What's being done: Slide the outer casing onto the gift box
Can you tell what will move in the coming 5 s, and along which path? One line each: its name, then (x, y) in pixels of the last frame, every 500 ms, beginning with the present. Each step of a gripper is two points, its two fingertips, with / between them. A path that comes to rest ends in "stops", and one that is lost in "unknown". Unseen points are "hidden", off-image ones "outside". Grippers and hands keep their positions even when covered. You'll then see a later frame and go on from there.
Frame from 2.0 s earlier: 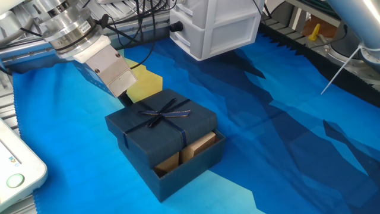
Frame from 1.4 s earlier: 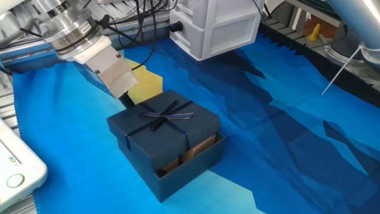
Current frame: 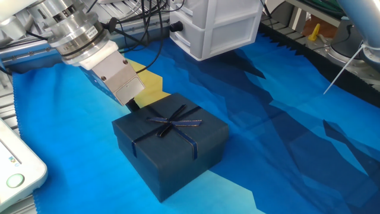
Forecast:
navy gift box lid with ribbon bow: (170, 132) (170, 134) (171, 135) (172, 136) (173, 137) stops
robot gripper: (137, 111)/(133, 108) (137, 111)/(134, 108) (138, 111)/(135, 108) (139, 111)/(136, 108) (140, 112)/(136, 109) (141, 114)/(137, 111) (137, 111)/(134, 109) (134, 99)/(130, 96) (118, 104)/(114, 101) (118, 104)/(114, 101) (99, 124)/(95, 121)

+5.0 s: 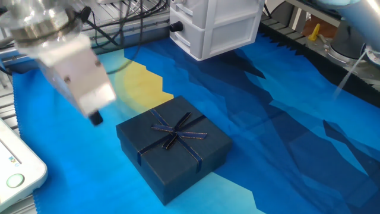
robot gripper: (99, 124)/(95, 121) (113, 114)/(110, 111) (101, 102)/(97, 98) (84, 112)/(80, 109) (85, 131)/(82, 127) (91, 126)/(88, 122) (97, 119)/(94, 116) (106, 110)/(102, 106) (110, 111)/(107, 108) (107, 117)/(104, 114) (104, 124)/(100, 120)

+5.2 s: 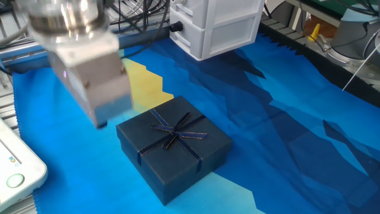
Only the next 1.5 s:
robot gripper: (103, 126)/(99, 122) (102, 145)/(98, 141) (107, 143)/(104, 139) (108, 124)/(104, 120)

